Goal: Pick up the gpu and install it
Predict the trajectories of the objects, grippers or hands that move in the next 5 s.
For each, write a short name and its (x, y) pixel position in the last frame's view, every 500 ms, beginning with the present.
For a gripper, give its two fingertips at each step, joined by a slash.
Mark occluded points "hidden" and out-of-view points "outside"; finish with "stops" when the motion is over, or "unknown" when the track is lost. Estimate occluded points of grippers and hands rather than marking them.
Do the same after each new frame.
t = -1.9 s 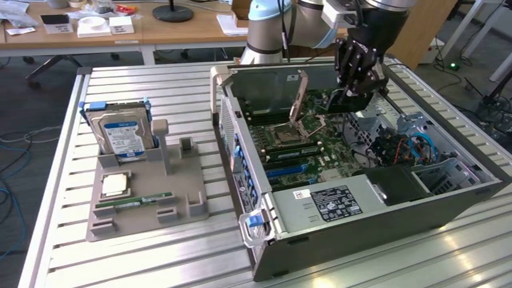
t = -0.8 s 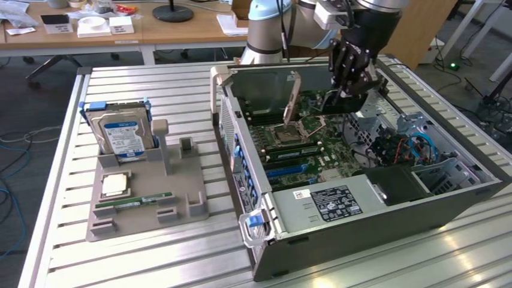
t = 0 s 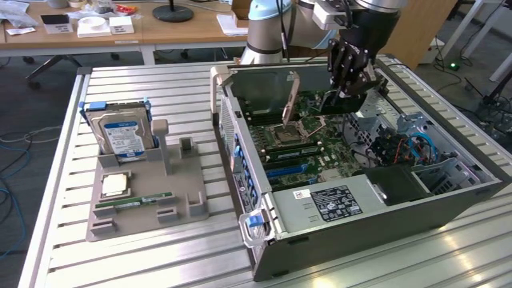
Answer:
graphics card with metal bracket: (326, 102) (324, 102) (322, 102) (319, 103) (317, 103) (316, 104) (316, 105) (315, 106) (315, 107) stops
gripper: (332, 98)/(336, 104) (332, 98)/(336, 104) (329, 98)/(333, 104) (326, 99)/(330, 105) (324, 99)/(328, 105) (323, 101)/(327, 106) (322, 102)/(326, 108) stops

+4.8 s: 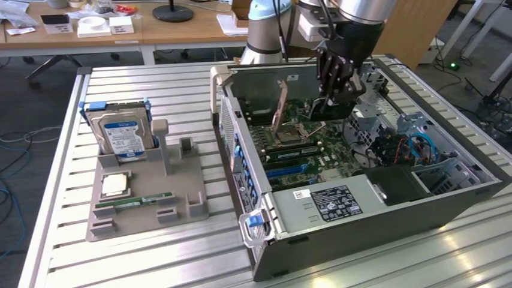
graphics card with metal bracket: (314, 109) (313, 111) (312, 113) (311, 115) (311, 117) (311, 117) stops
gripper: (321, 105)/(325, 111) (321, 107)/(324, 113) (320, 109)/(323, 115) (319, 111)/(322, 117) (319, 112)/(322, 118) (319, 112)/(322, 118) (318, 114)/(321, 119) stops

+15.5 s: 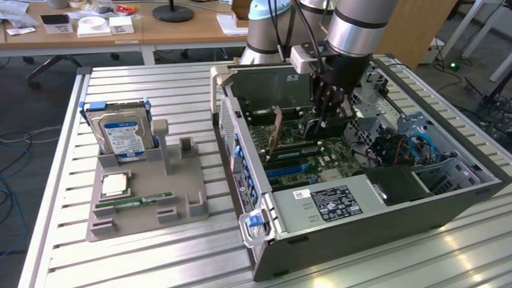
graphics card with metal bracket: (307, 130) (307, 131) (306, 132) (306, 133) (306, 135) (306, 136) (305, 138) (305, 140) (304, 141) stops
gripper: (316, 126)/(319, 131) (315, 126)/(318, 132) (314, 127)/(318, 132) (314, 128)/(317, 134) (314, 130)/(317, 136) (314, 132)/(317, 138) (313, 133)/(316, 139) (312, 135)/(315, 141) (311, 136)/(315, 142) stops

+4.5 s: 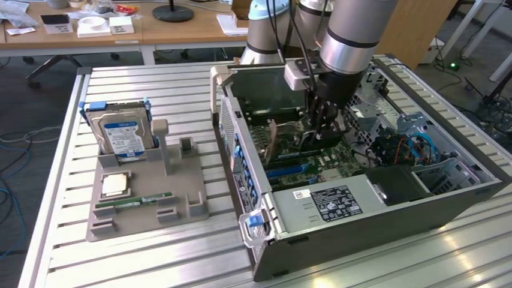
graphics card with metal bracket: (303, 142) (301, 144) (300, 145) (299, 146) (298, 147) (297, 147) (296, 148) (296, 148) (295, 149) stops
gripper: (311, 137)/(314, 143) (309, 138)/(312, 144) (307, 140)/(311, 146) (306, 141)/(309, 147) (306, 141)/(309, 147) (304, 142)/(307, 148) (303, 142)/(306, 148) (303, 143)/(306, 149) (302, 144)/(305, 150) stops

